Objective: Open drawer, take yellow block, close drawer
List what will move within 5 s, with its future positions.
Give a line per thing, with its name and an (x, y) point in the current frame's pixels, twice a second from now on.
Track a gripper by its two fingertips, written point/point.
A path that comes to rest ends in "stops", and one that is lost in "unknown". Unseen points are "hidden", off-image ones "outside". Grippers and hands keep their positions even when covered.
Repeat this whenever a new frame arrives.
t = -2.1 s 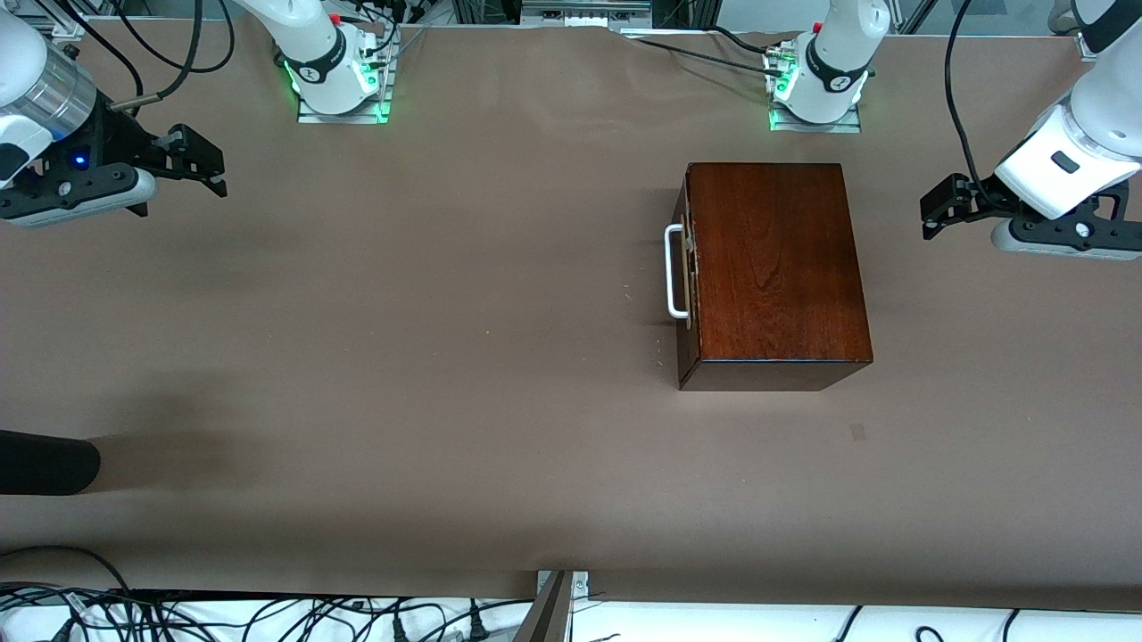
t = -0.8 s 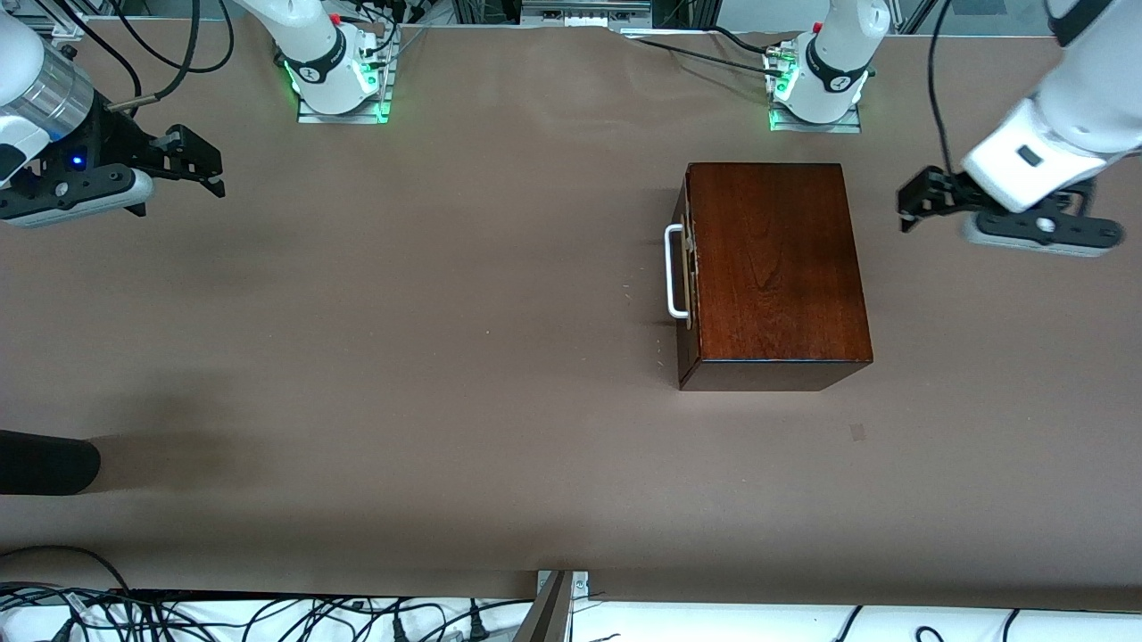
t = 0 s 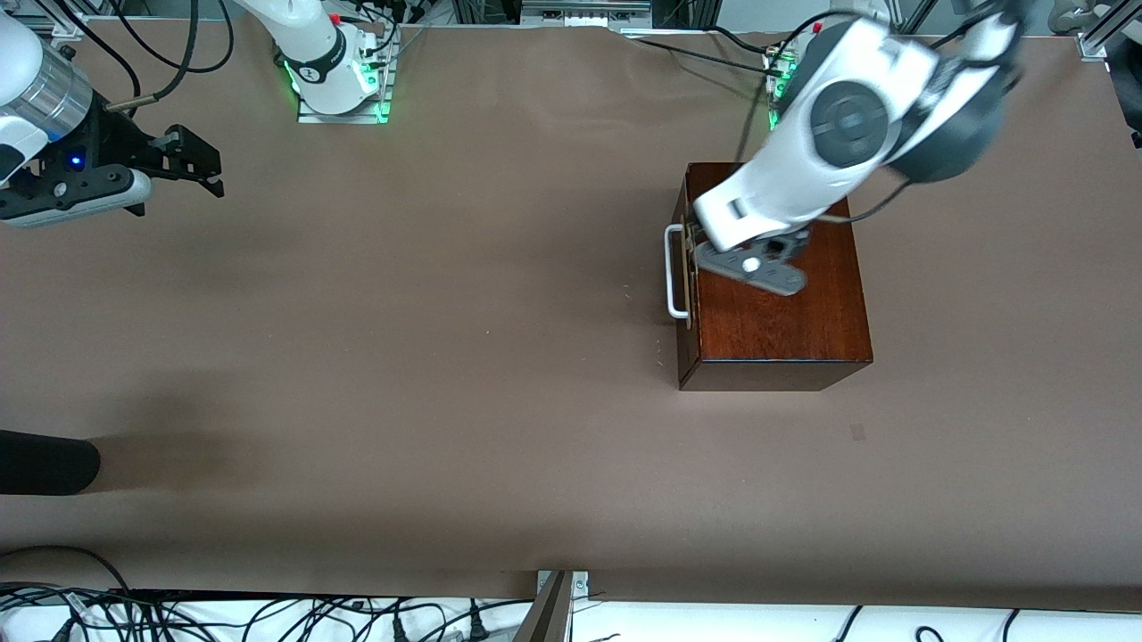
wooden drawer with white handle: (683, 271) (683, 271) (683, 271) (683, 271) (680, 271) (671, 271) (662, 271) stops
robot's left gripper: (702, 230)/(760, 250) (637, 264)/(691, 269) (628, 273)/(677, 273) (629, 279)/(677, 279) (620, 283)/(668, 283) (587, 286)/(635, 284) (568, 283)/(617, 282) (567, 283)/(616, 282) (570, 271)/(617, 270) (587, 266)/(637, 264) (727, 248)/(797, 241)

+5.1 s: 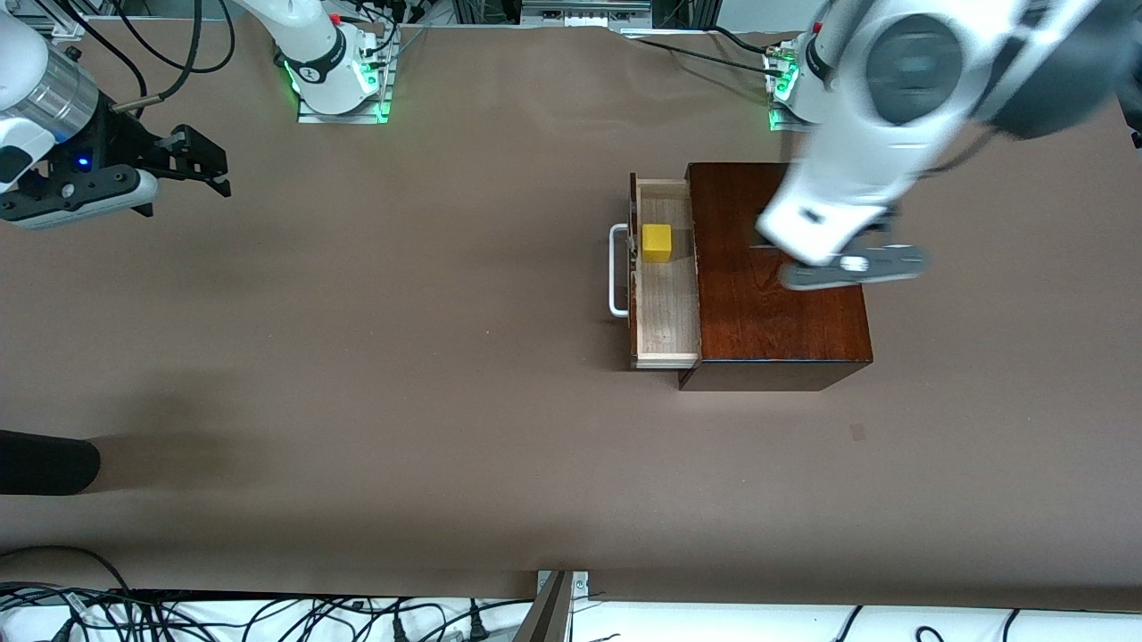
yellow block: (657, 243) (657, 243) (657, 243) (657, 243) (657, 243) (657, 243) (657, 243) (657, 243) (658, 240) (660, 226) (580, 244)
robot's left gripper: (774, 244)/(847, 236) (911, 235)/(986, 242) (947, 214)/(1021, 221) (940, 214)/(1012, 222) stops
robot's right gripper: (154, 209)/(225, 191) (286, 195)/(348, 162) (503, 168)/(542, 121) (649, 209)/(660, 161) (661, 223)/(664, 178) (656, 245)/(654, 202) (658, 252)/(655, 209) (659, 256)/(656, 222) (659, 254)/(657, 229) (666, 235)/(666, 208) (582, 253)/(596, 224)

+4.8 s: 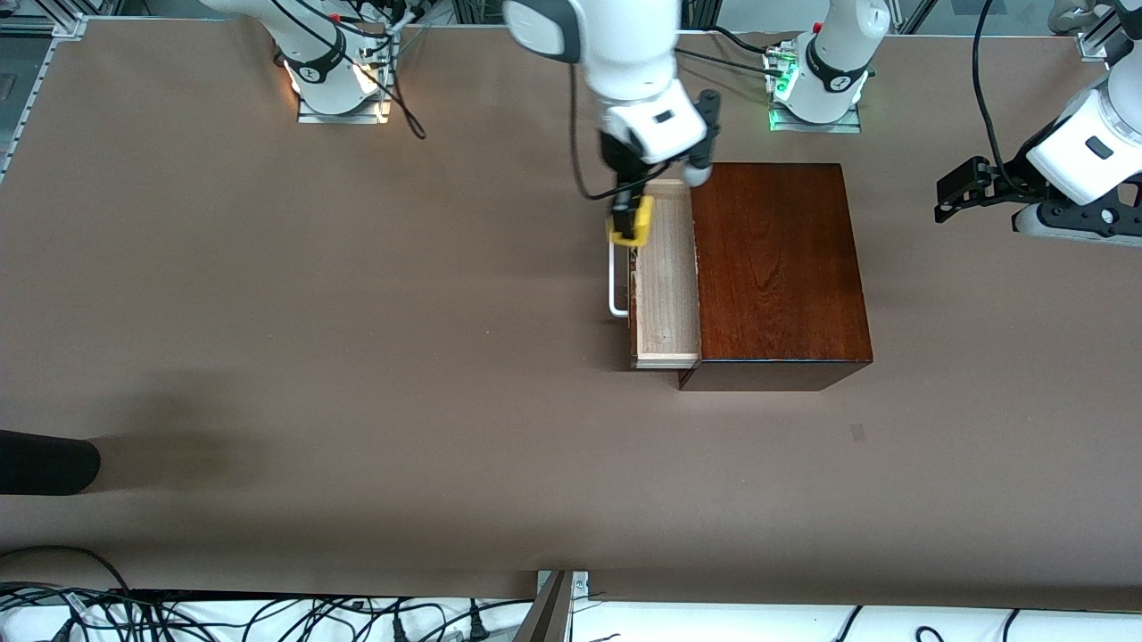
wooden drawer with white handle: (660, 271) (660, 271) (660, 271) (660, 271) (661, 271) (665, 271) (677, 271) stops
yellow block: (630, 221) (484, 286) (316, 342) (319, 332) (323, 321) (331, 313) stops
robot's left gripper: (939, 214)/(1011, 222) (877, 175)/(938, 197) (764, 173)/(802, 223) (603, 191)/(620, 243) (595, 245)/(597, 292) (612, 248)/(613, 295) (641, 246)/(645, 294) (662, 243)/(666, 292) (670, 231)/(690, 281) (809, 217)/(861, 262) (906, 234)/(972, 267)
robot's right gripper: (630, 236)/(637, 208) (471, 297)/(498, 268) (292, 349)/(326, 329) (284, 338)/(314, 328) (306, 322)/(334, 318) (316, 312)/(343, 310) (317, 315)/(344, 313) (289, 318)/(338, 315) (235, 272)/(293, 261) (184, 234)/(251, 218) (168, 230)/(237, 212)

